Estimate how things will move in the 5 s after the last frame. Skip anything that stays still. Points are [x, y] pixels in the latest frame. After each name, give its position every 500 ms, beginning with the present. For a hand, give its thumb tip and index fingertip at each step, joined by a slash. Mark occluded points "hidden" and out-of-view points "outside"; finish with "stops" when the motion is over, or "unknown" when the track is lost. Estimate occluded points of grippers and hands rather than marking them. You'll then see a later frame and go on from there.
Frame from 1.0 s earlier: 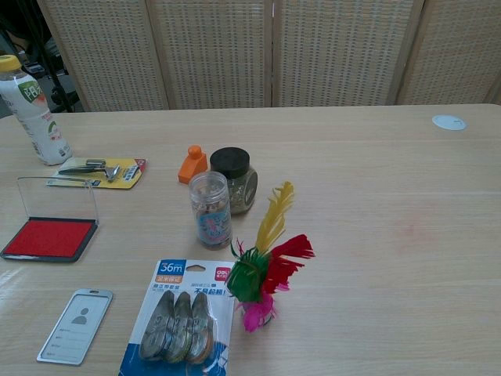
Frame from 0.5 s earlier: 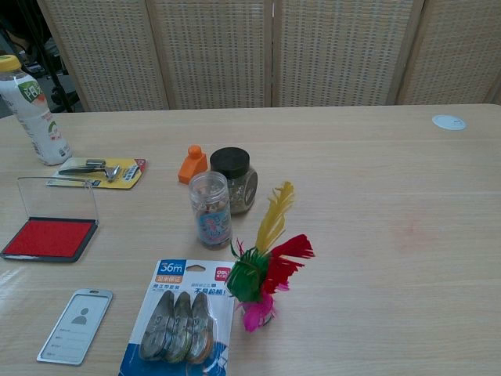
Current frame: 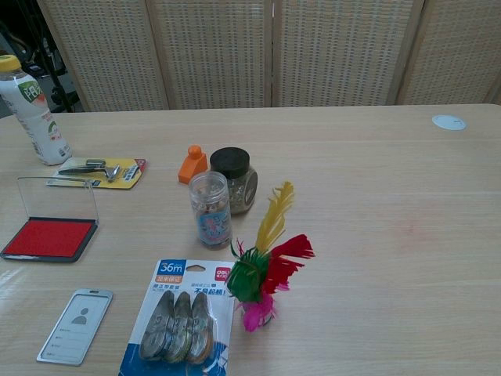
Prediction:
white stamp with red base: hidden hidden hidden hidden hidden hidden hidden hidden hidden [5, 204] [18, 216]

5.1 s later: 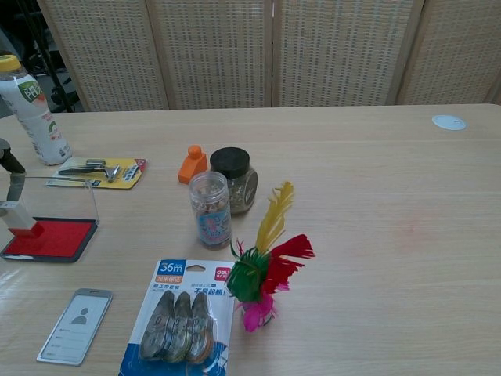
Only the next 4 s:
white stamp with red base: [21, 219] [31, 226] [32, 230] [33, 230] [6, 213] hidden hidden hidden hidden
robot hand: [4, 212]/[12, 204] [16, 218]/[23, 209] [17, 223]/[24, 214] [19, 225]/[26, 215] outside outside outside outside outside

